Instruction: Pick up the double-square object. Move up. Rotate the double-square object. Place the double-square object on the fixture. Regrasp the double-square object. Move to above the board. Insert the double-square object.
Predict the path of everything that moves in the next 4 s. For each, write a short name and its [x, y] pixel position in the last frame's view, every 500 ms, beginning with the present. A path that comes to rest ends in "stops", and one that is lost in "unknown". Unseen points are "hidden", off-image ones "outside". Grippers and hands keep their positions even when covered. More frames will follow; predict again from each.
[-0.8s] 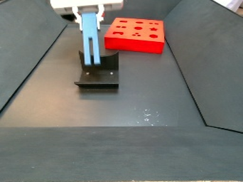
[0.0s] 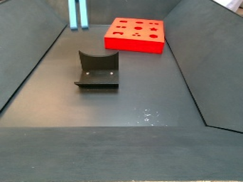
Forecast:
blue double-square peg: [78, 3] hidden hidden hidden hidden hidden [116, 2] [117, 6] [121, 10]

